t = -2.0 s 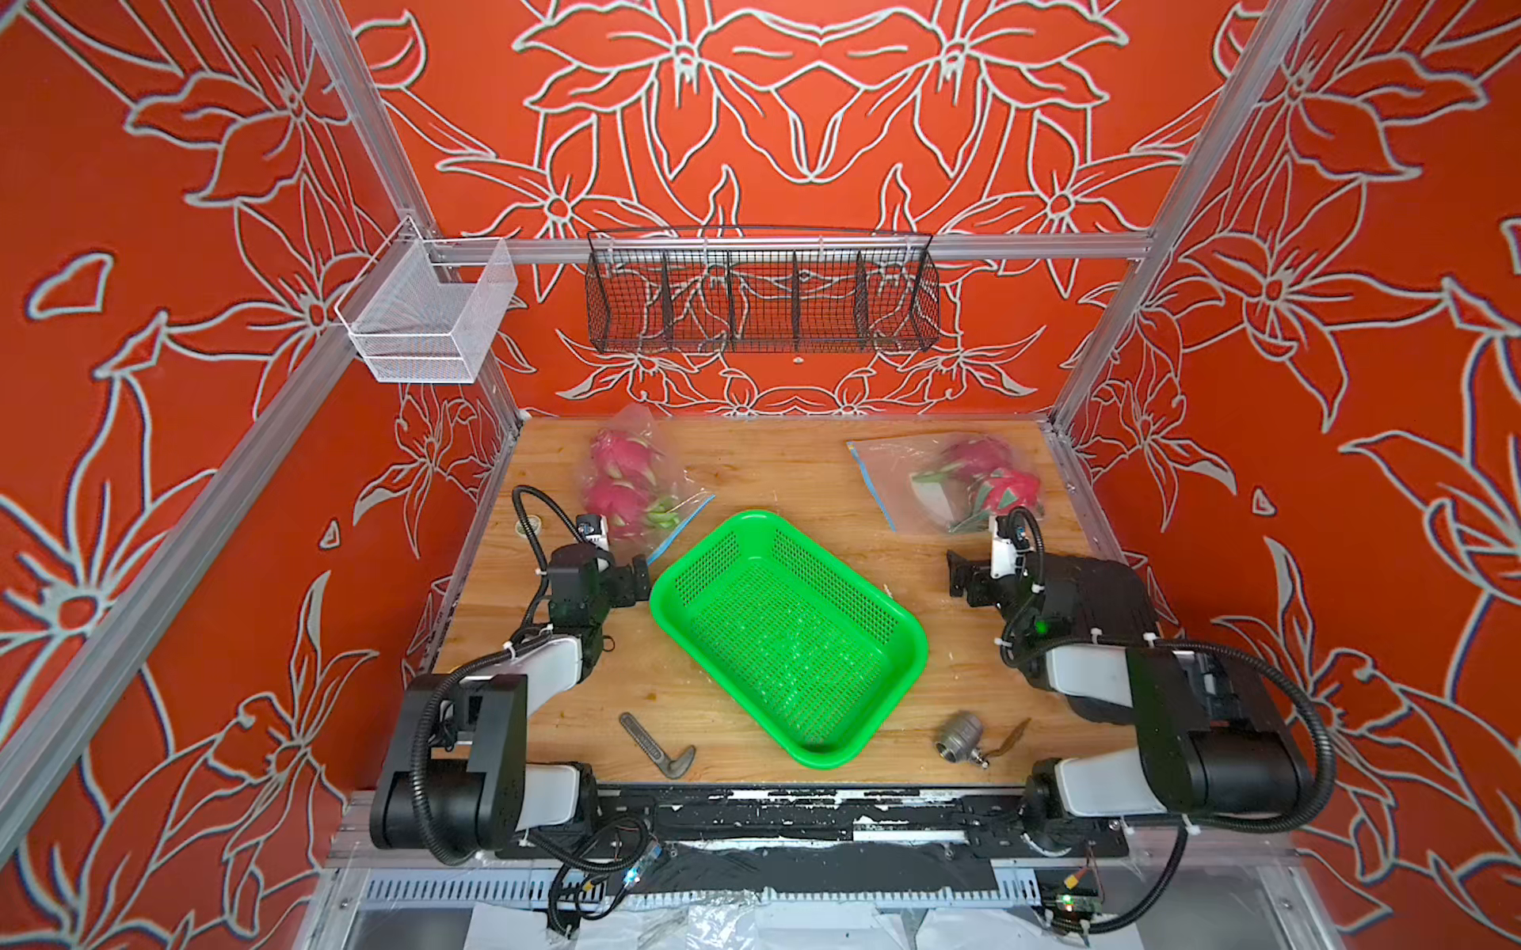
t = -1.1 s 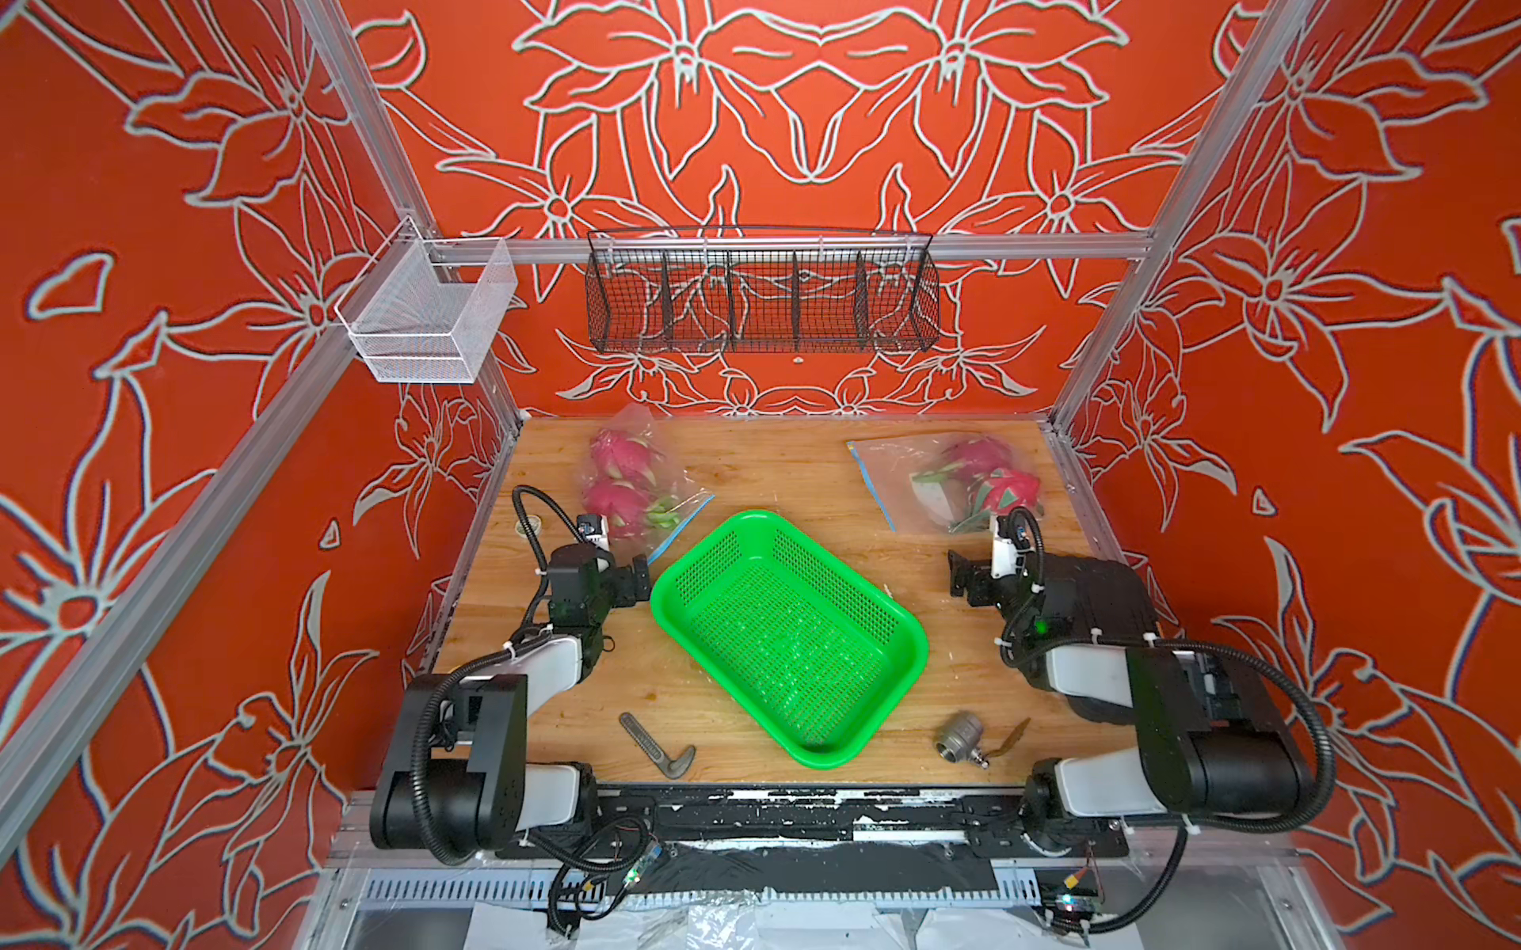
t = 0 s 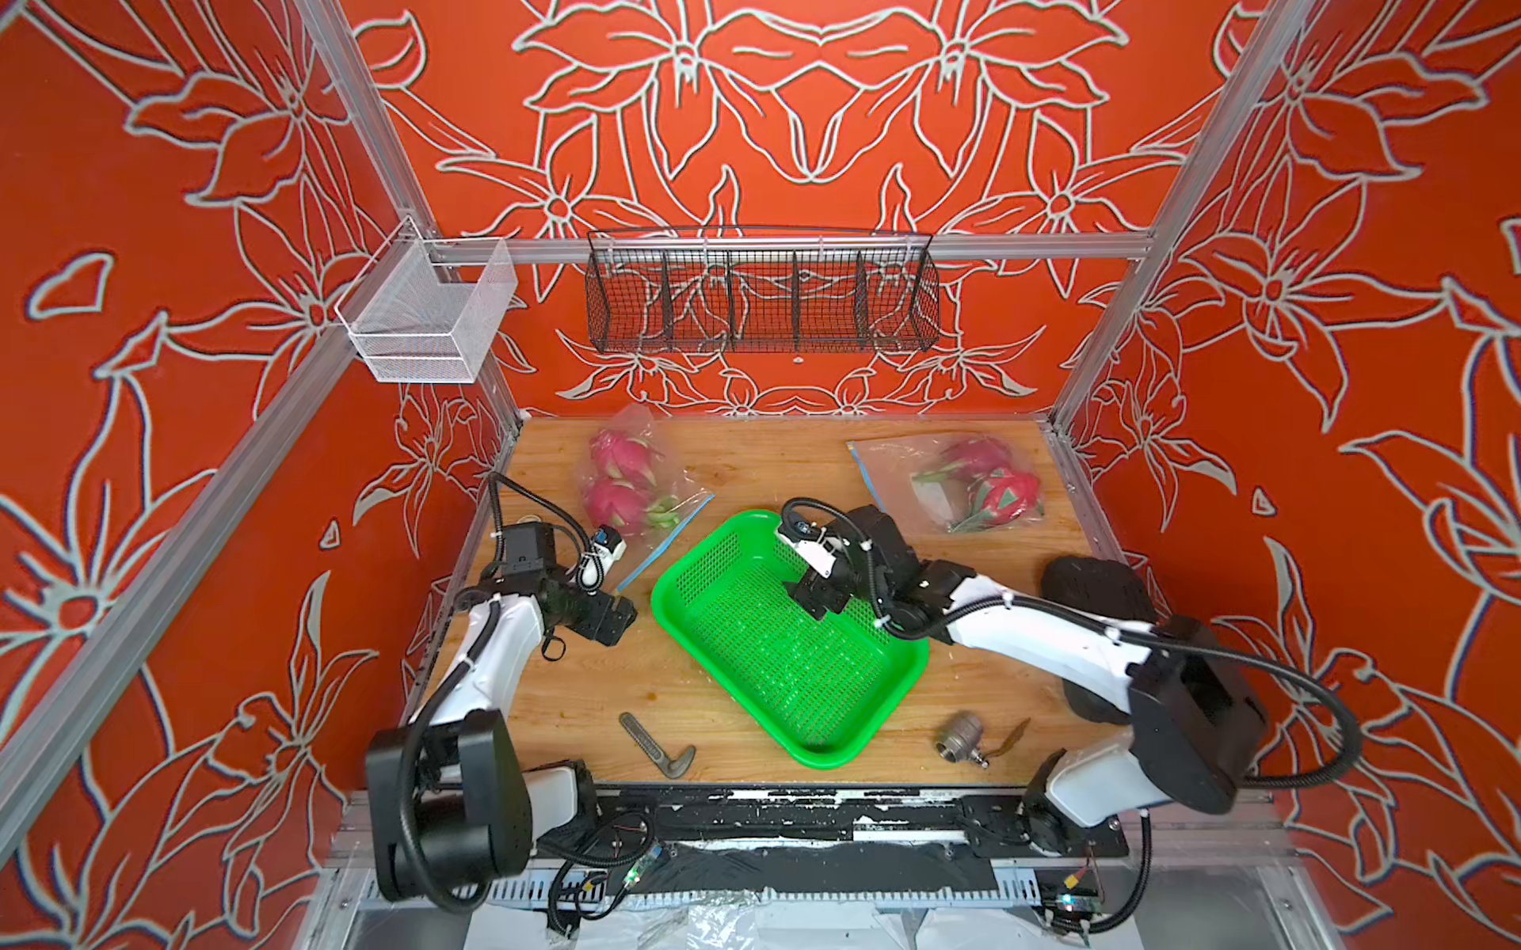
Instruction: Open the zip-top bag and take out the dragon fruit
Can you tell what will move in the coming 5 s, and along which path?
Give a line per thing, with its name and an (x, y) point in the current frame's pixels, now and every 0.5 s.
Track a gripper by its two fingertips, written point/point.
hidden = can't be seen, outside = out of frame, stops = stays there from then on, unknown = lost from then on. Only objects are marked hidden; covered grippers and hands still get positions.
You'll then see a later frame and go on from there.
green plastic basket: (787, 634) (798, 625) (825, 585) stops
clear zip-top bag with blue zipper: (637, 489) (637, 489) (635, 491) (635, 492) (635, 491) (635, 486) (645, 501) (662, 565) (676, 602) (686, 596) (691, 598)
pink dragon fruit: (623, 506) (623, 501) (618, 508) (618, 508) (618, 508) (621, 503) (630, 514) (651, 561) (666, 588) (677, 584) (680, 591)
pink dragon fruit: (625, 456) (625, 456) (625, 456) (625, 456) (625, 456) (626, 456) (637, 489) (659, 593) (674, 650) (679, 633) (682, 630)
left gripper: (637, 610)/(623, 632) (639, 595)/(627, 616) (606, 578)/(596, 600) (598, 579)/(588, 600) (576, 576)/(564, 597) (578, 585)/(566, 606) (576, 576)/(570, 601) (592, 546)/(603, 578) (614, 536)/(633, 564) (640, 555)/(641, 561) (644, 558)/(644, 563)
right gripper: (791, 587)/(810, 613) (796, 551)/(808, 566) (825, 500)/(832, 512) (729, 500)/(700, 547) (646, 553)/(626, 613) (612, 561)/(603, 591) (615, 547)/(613, 560) (650, 535)/(649, 542) (675, 530)/(675, 534) (684, 536)/(684, 541) (656, 506)/(649, 553)

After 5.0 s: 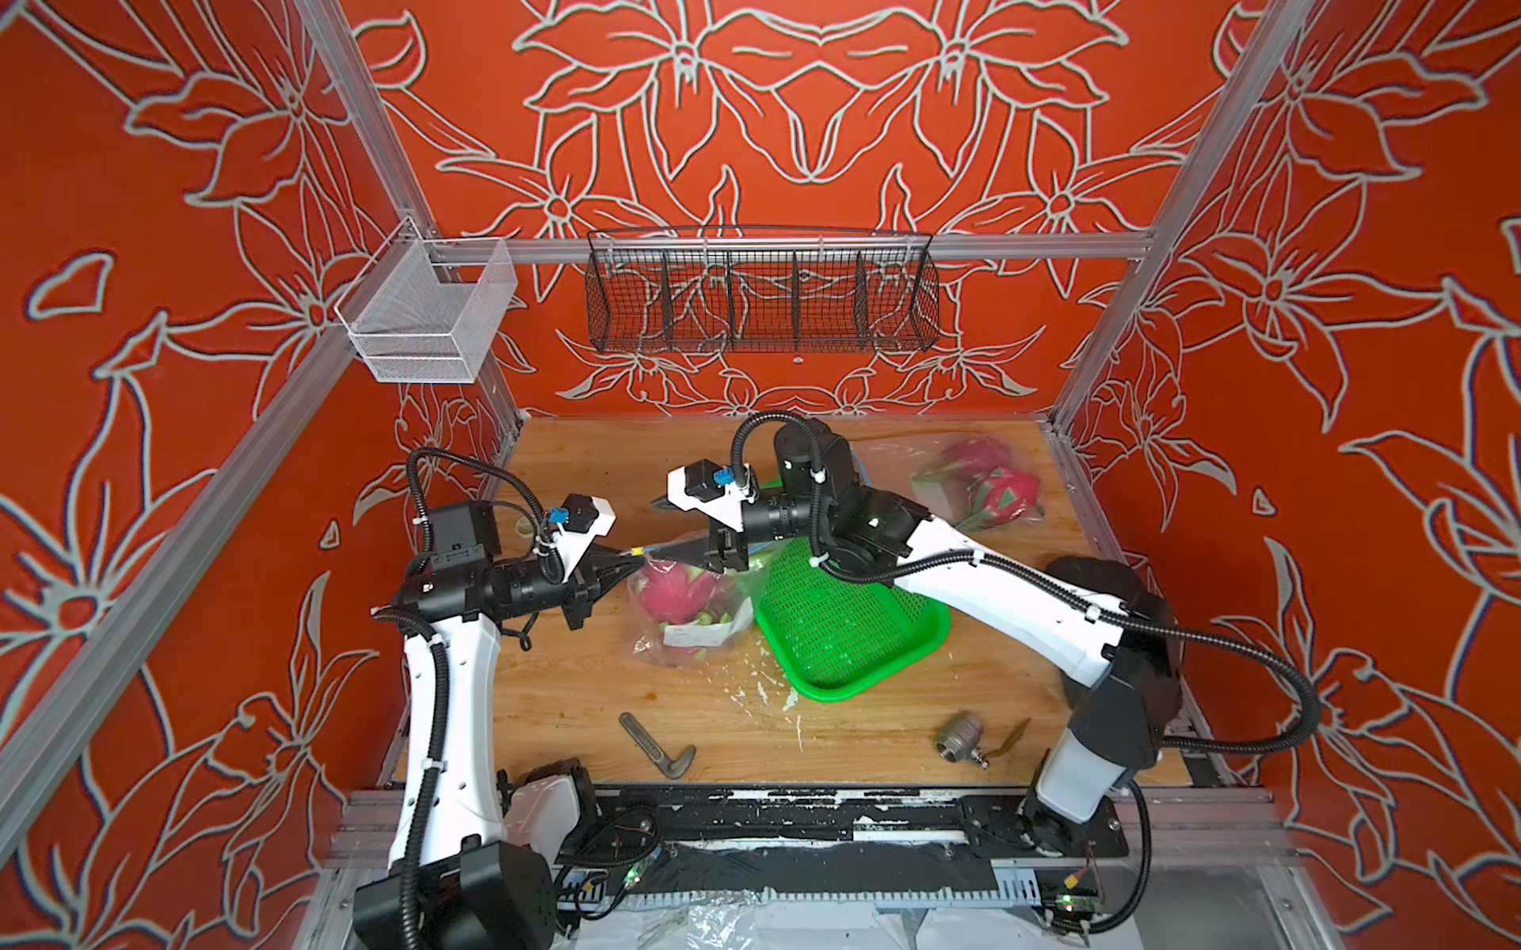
clear zip-top bag with blue zipper: (692, 598) (692, 601) (692, 603) (692, 603) (694, 603) (694, 603) (687, 591) (658, 559) (645, 547) (650, 563) (651, 580)
pink dragon fruit: (680, 591) (682, 597) (682, 601) (682, 601) (682, 601) (682, 600) (676, 584) (652, 551) (639, 539) (638, 559) (633, 581)
pink dragon fruit: (682, 629) (682, 630) (682, 632) (682, 632) (682, 632) (682, 631) (677, 625) (660, 602) (648, 587) (647, 594) (644, 601)
left gripper: (644, 558)/(644, 563) (646, 564)/(646, 569) (644, 568)/(644, 572) (645, 566)/(645, 571) (640, 560)/(640, 565) (641, 554)/(641, 559) (619, 531)/(619, 536) (567, 492)/(567, 497) (557, 495)/(568, 507) (594, 520)/(610, 536) (623, 544)/(627, 553)
right gripper: (654, 503)/(646, 553) (644, 549)/(643, 574) (635, 549)/(637, 562) (638, 551)/(638, 558) (642, 551)/(642, 558) (647, 552)/(647, 557) (677, 538)/(677, 543) (712, 508)/(712, 513) (734, 491)/(734, 495) (735, 512)/(735, 516) (726, 538)/(726, 542)

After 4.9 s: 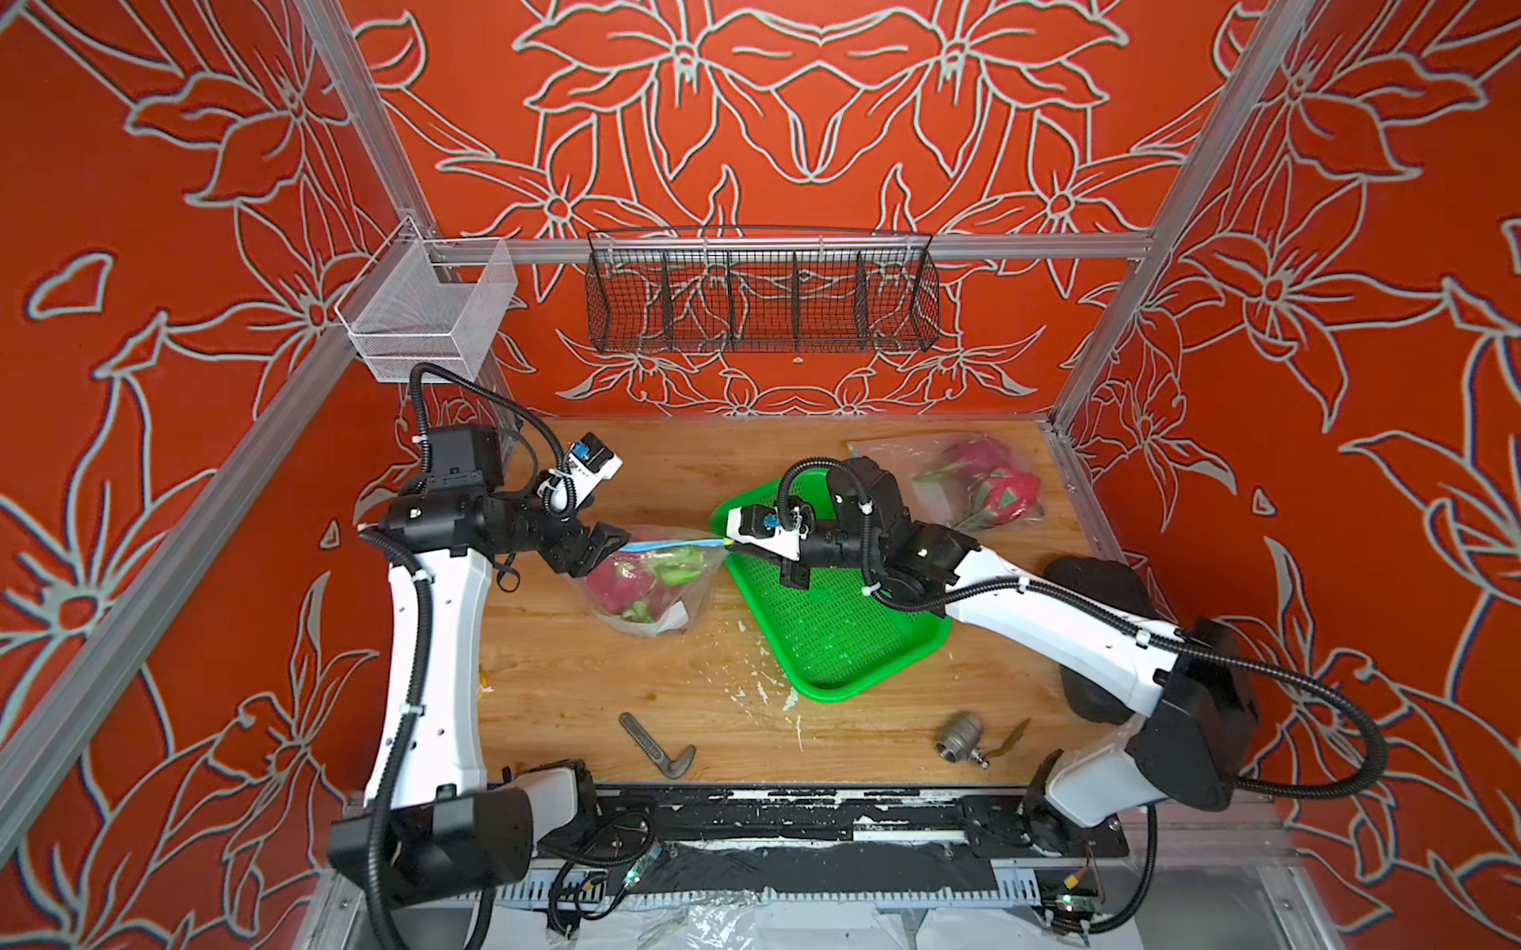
clear zip-top bag with blue zipper: (651, 579) (649, 584) (642, 591) (653, 580) (656, 627) (684, 646) (684, 653) (662, 640) stops
pink dragon fruit: (632, 579) (637, 587) (639, 594) (650, 592) (651, 641) (675, 653) (675, 665) (664, 661) stops
pink dragon fruit: (644, 598) (644, 610) (635, 632) (648, 623) (630, 606) (646, 622) (654, 625) (656, 591) (646, 584) stops
left gripper: (623, 532)/(627, 541) (623, 589)/(627, 596) (637, 606)/(639, 613) (650, 586)/(650, 593) (663, 601)/(663, 610) (663, 655)/(663, 663) (654, 667)/(654, 674) (638, 647)/(636, 657) (646, 650)/(644, 659) (658, 655)/(656, 663) (639, 651)/(637, 658)
right gripper: (730, 541)/(730, 546) (711, 522)/(711, 527) (673, 496)/(673, 501) (735, 590)/(742, 599) (699, 610)/(699, 627) (687, 594)/(706, 627) (711, 639)/(720, 658) (691, 657)/(678, 696) (676, 667)/(674, 674) (668, 667)/(668, 674) (696, 653)/(682, 679)

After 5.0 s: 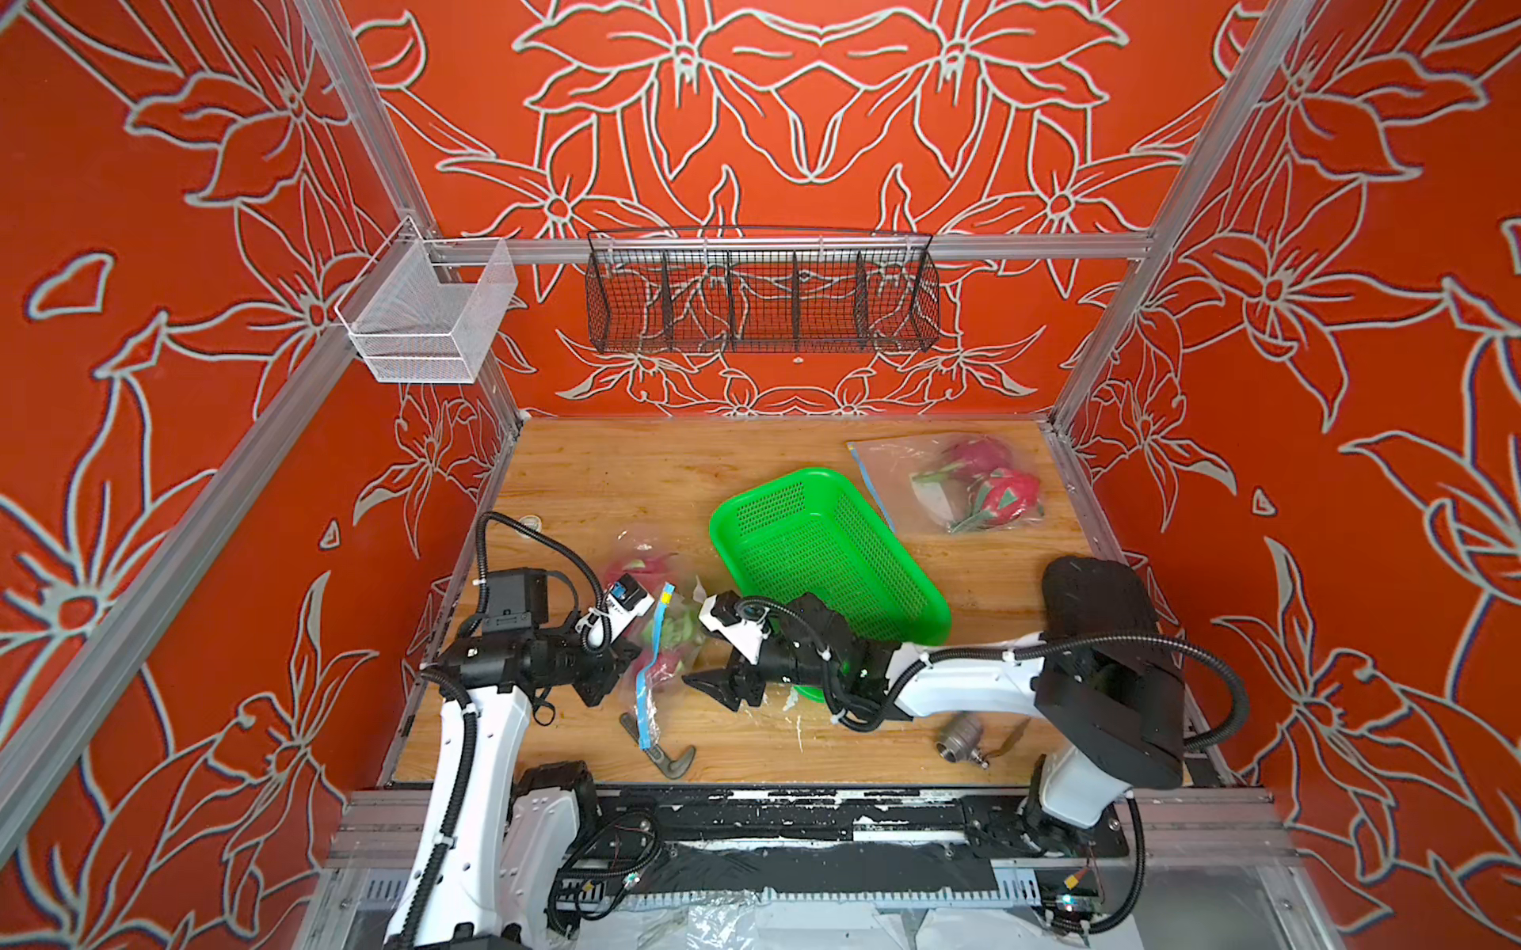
pink dragon fruit: (658, 655) (656, 655) (651, 655) (649, 654) (658, 665) (662, 668) (664, 669) (668, 672) (676, 676) (677, 662) (681, 631)
pink dragon fruit: (642, 577) (642, 577) (644, 577) (664, 583) (658, 590) (655, 592) (654, 593) (657, 598) (666, 610) (671, 603) (674, 591)
left gripper: (639, 651)/(637, 658) (639, 651)/(637, 658) (627, 641)/(625, 648) (592, 629)/(591, 636) (617, 636)/(617, 644) (623, 635)/(627, 644) (621, 630)/(630, 642) (629, 616)/(640, 630) (652, 588)/(659, 602) (664, 566)/(668, 581) (655, 555)/(650, 568)
right gripper: (696, 653)/(682, 679) (665, 641)/(665, 651) (663, 646)/(663, 653) (695, 654)/(695, 661) (709, 712)/(697, 731) (699, 701)/(690, 720) (684, 670)/(682, 686) (684, 654)/(687, 669) (708, 663)/(711, 680) (706, 665)/(707, 683) (694, 659)/(692, 674)

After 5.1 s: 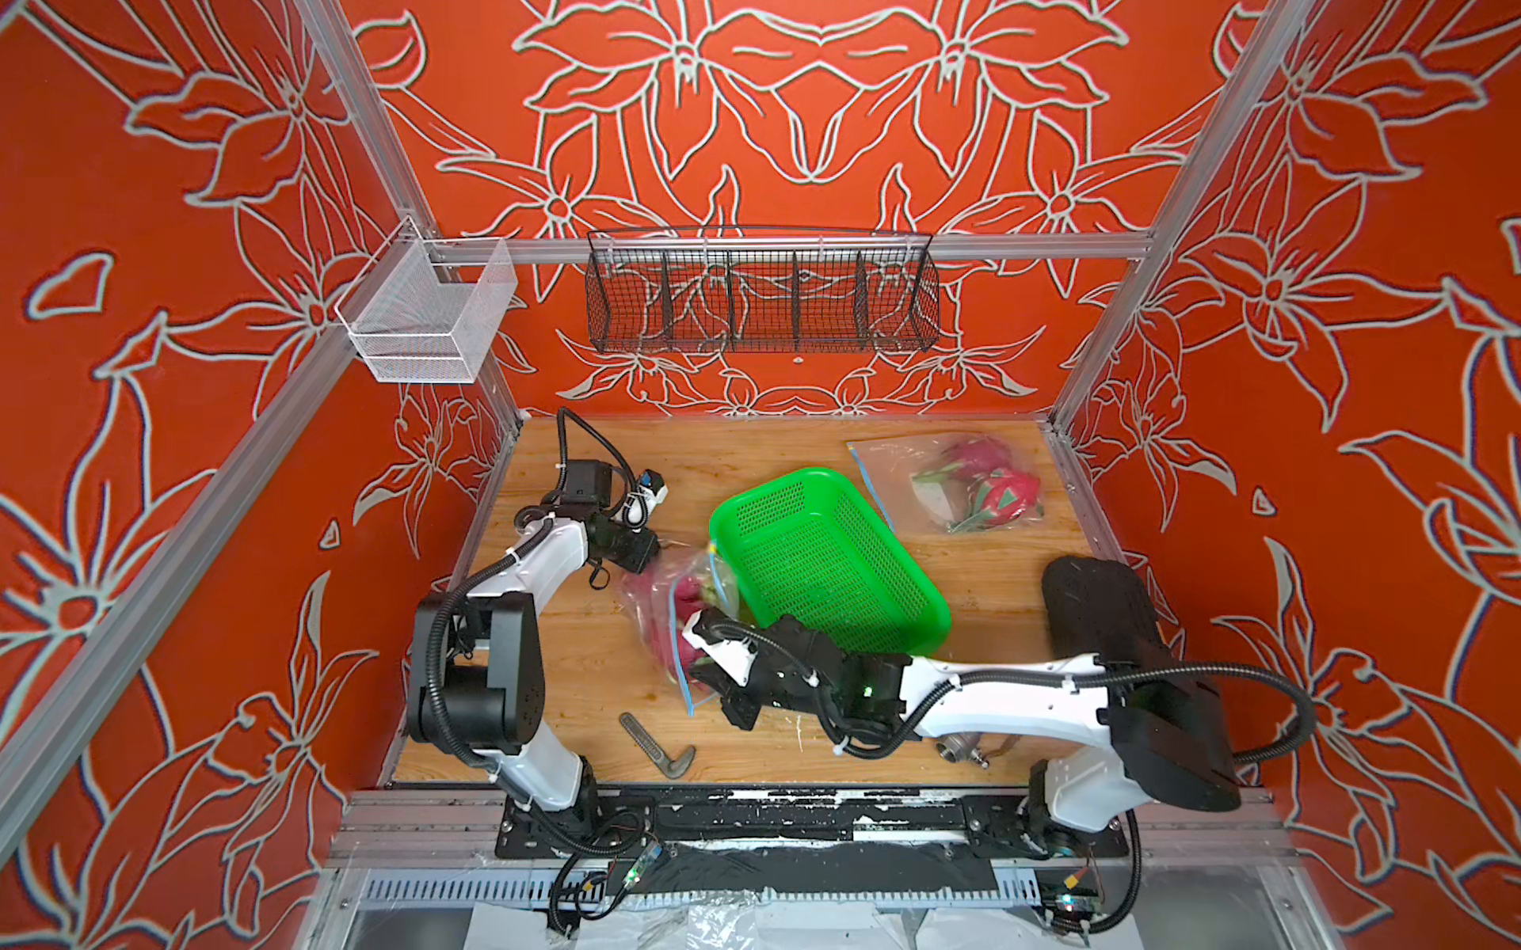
clear zip-top bag with blue zipper: (680, 613) (675, 617) (668, 665) (699, 629) (720, 619) (728, 624) (733, 610) (738, 597) (737, 584) stops
pink dragon fruit: (682, 625) (687, 625) (665, 672) (712, 625) (771, 592) (759, 566) (774, 521) (788, 477) (832, 489) (818, 521) (822, 529)
pink dragon fruit: (675, 589) (661, 603) (663, 644) (676, 628) (684, 646) (696, 651) (705, 641) (714, 631) (718, 620) stops
left gripper: (654, 553)/(646, 565) (632, 582)/(625, 591) (649, 601)/(642, 610) (672, 581)/(664, 593) (649, 598)/(636, 619) (643, 602)/(628, 628) (661, 619)/(645, 644) (678, 636)/(662, 659) (646, 622)/(627, 653) (656, 640)/(637, 671) (658, 647)/(639, 680)
right gripper: (692, 658)/(689, 672) (718, 653)/(715, 663) (675, 644)/(673, 653) (759, 619)/(759, 629) (813, 553)/(813, 563) (791, 516)/(788, 525) (810, 471)/(806, 481) (830, 427)/(823, 436) (858, 446)/(853, 456) (836, 492)/(833, 503) (832, 485)/(839, 514)

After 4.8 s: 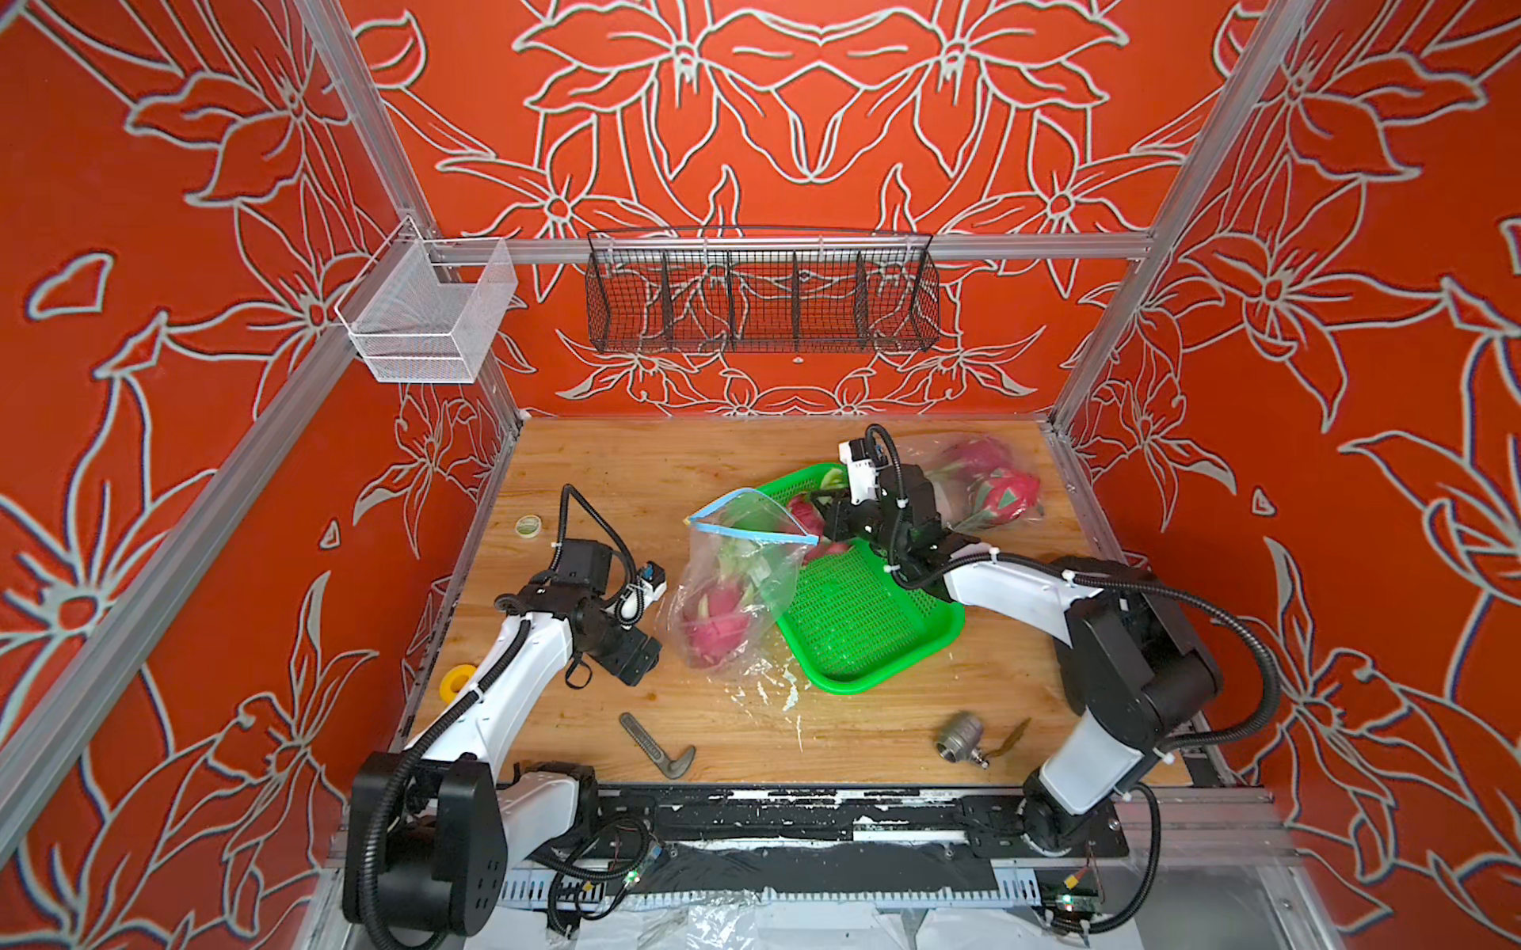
clear zip-top bag with blue zipper: (737, 584) (737, 584) (737, 589) (735, 592) (733, 594) (730, 596) (706, 611) (700, 613) (697, 621) (674, 632) (648, 634)
pink dragon fruit: (718, 620) (718, 620) (718, 621) (716, 624) (713, 626) (709, 629) (656, 636) (651, 636) (648, 636) (625, 633) (605, 627)
left gripper: (658, 646)/(639, 679) (658, 648)/(639, 682) (657, 642)/(638, 675) (658, 634)/(641, 665) (663, 625)/(647, 651) (667, 615)/(654, 638) (635, 615)/(628, 625) (632, 619)/(625, 628) (632, 618)/(625, 628) (622, 609)/(615, 618) (618, 595)/(611, 604)
right gripper: (818, 494)/(822, 515) (848, 475)/(858, 513) (771, 507)/(785, 536) (740, 528)/(756, 552) (750, 539)/(767, 563) (760, 550)/(777, 574) (761, 595)/(777, 623) (770, 611)/(786, 640) (738, 601)/(754, 631) (688, 624)/(702, 655) (645, 625)/(661, 652)

